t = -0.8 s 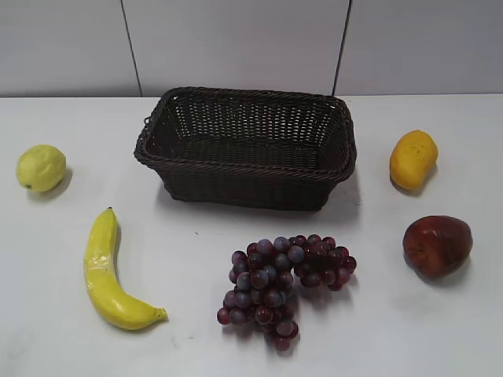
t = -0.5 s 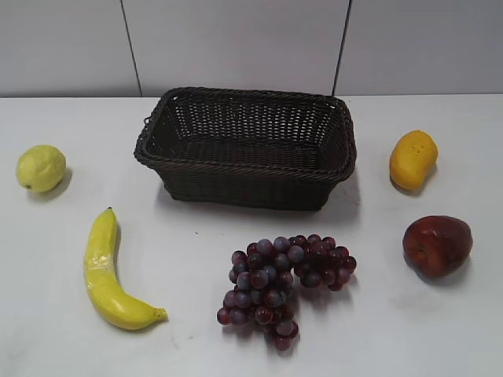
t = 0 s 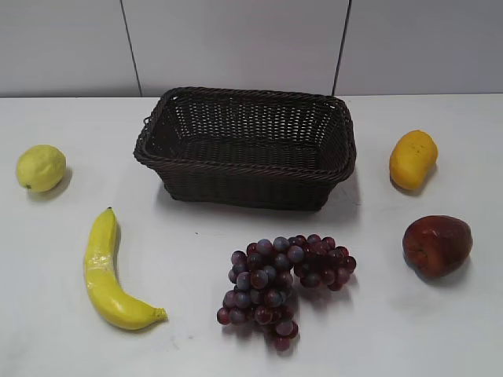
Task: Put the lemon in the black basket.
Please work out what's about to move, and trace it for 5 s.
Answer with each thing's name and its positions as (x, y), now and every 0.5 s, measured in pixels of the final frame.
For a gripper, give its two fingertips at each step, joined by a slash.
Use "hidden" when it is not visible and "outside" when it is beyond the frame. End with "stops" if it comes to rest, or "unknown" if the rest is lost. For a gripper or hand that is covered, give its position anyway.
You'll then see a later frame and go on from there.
yellow lemon: (41, 168) (41, 168) (41, 168) (41, 168) (41, 168) (37, 169) (27, 157) (92, 125) (181, 90) (228, 91) (236, 124)
robot's left gripper: outside outside outside outside outside/(23, 137) (13, 161)/(53, 167) (21, 170)/(56, 175) (17, 50)/(53, 61) (163, 16)/(190, 42) (235, 102)/(256, 124) (237, 129)/(259, 150)

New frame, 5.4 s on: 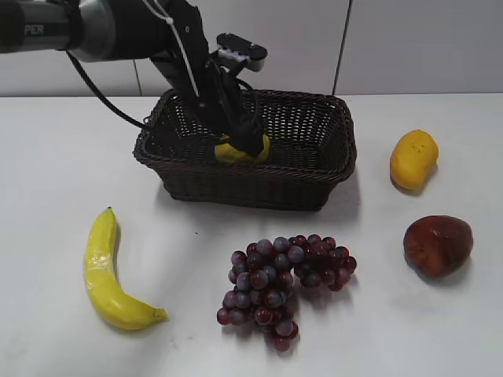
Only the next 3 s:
robot's left gripper: (235, 126)/(262, 151) (163, 45)/(195, 64) outside/(38, 87) outside outside outside outside

